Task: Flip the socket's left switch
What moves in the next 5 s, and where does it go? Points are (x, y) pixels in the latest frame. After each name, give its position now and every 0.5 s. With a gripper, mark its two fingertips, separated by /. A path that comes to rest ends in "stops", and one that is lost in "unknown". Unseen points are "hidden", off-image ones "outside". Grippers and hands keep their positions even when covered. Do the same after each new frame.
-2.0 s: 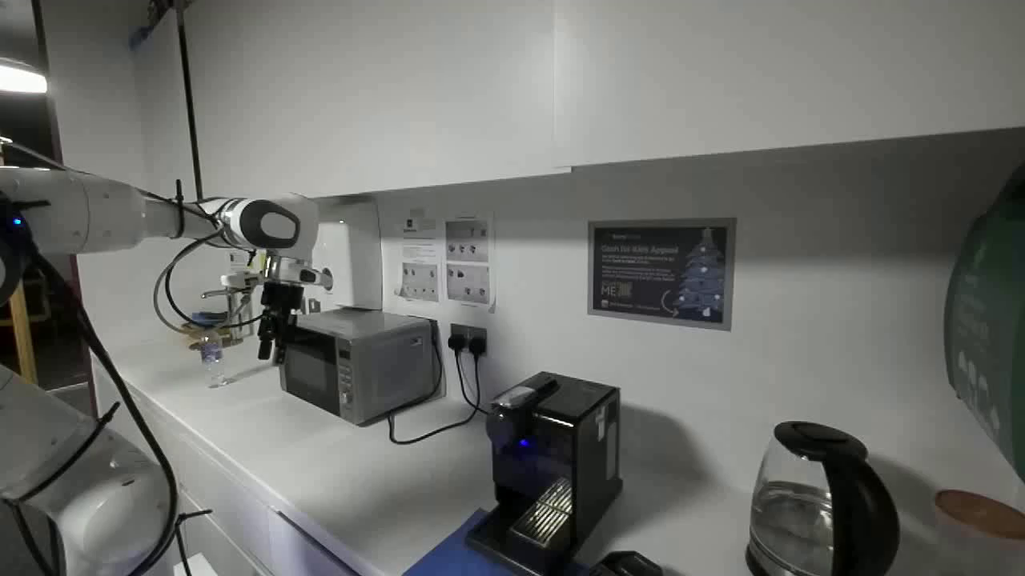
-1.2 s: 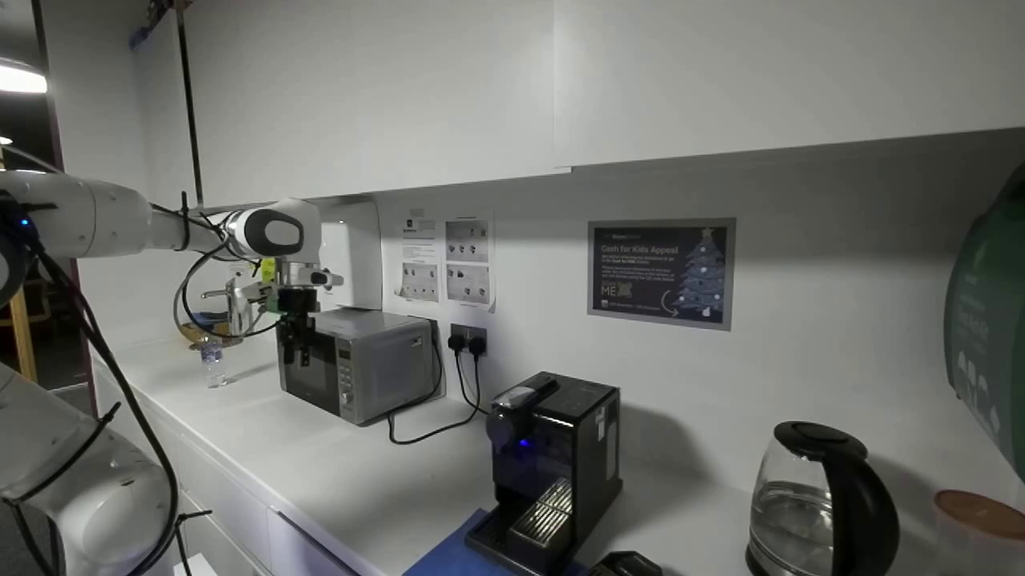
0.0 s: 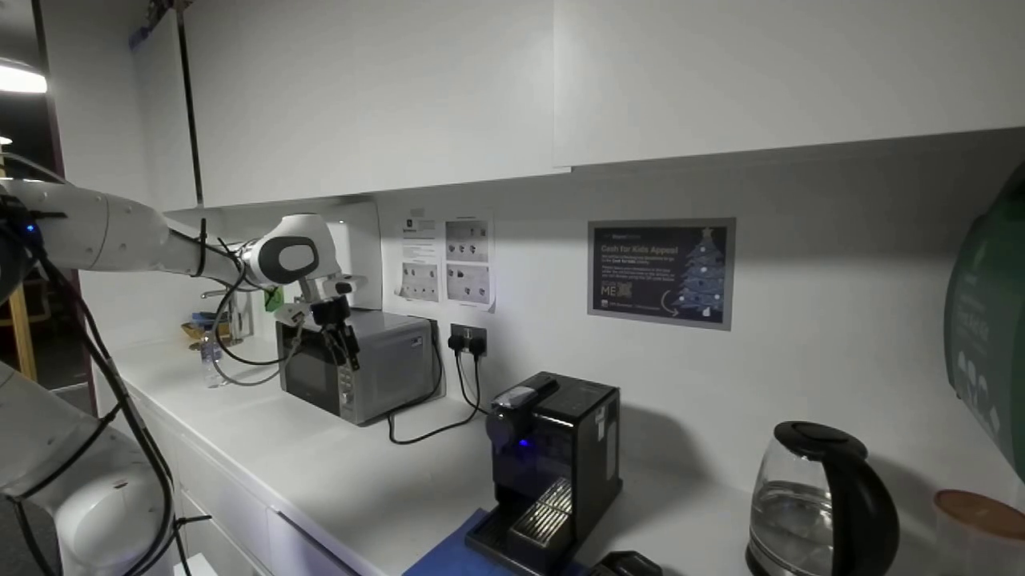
gripper: (357, 371)/(343, 365) (357, 371)/(343, 365) (366, 369)/(352, 362) (388, 377)/(373, 367) (406, 381)/(391, 371) (423, 384)/(412, 371) (428, 375)/(422, 361) (440, 363)/(436, 347) (457, 360)/(454, 342) (464, 361)/(461, 343) (464, 352)/(459, 334)

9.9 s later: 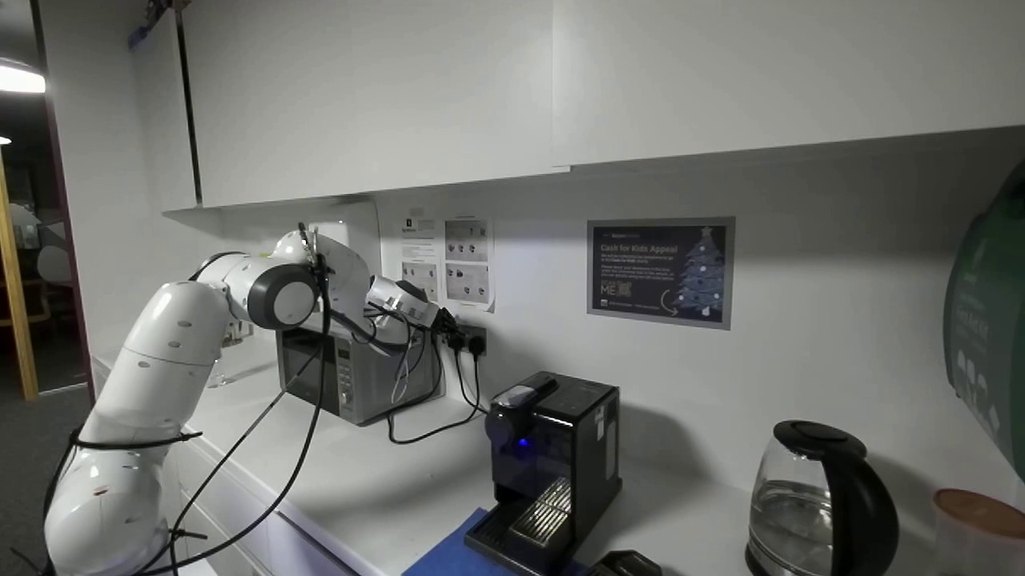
gripper: (463, 335)/(463, 335) (463, 335)/(463, 335) (463, 335)/(463, 334) (462, 331)/(462, 331) (458, 333)/(458, 332) (445, 344)/(445, 344) (441, 343)/(441, 343) (446, 341)/(446, 341) (438, 343)/(438, 343) (417, 347)/(417, 347) (402, 345)/(401, 345)

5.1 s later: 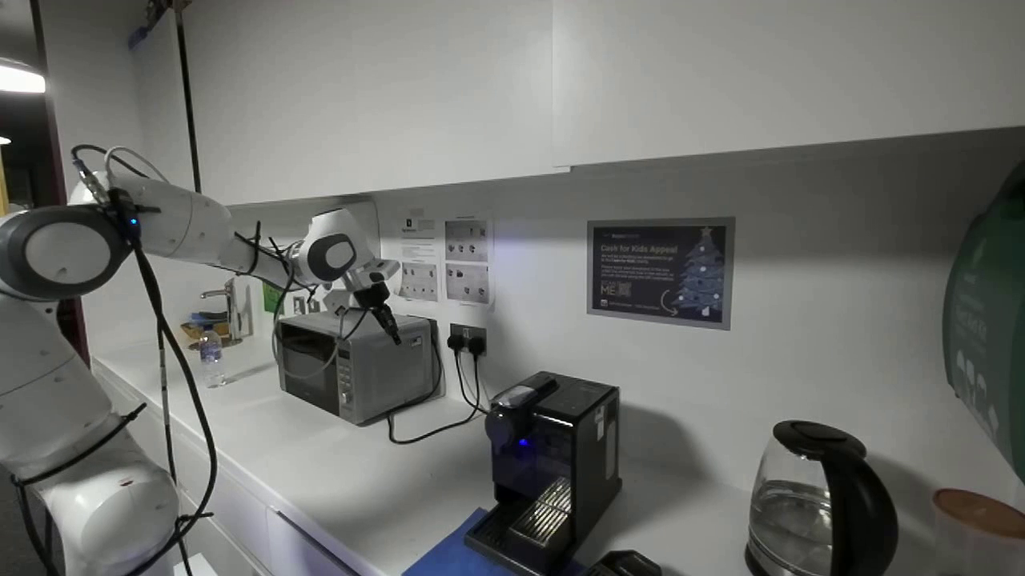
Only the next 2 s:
gripper: (399, 344)/(399, 344) (380, 346)/(380, 346) (358, 338)/(358, 338) (346, 330)/(340, 327) (348, 325)/(329, 315)

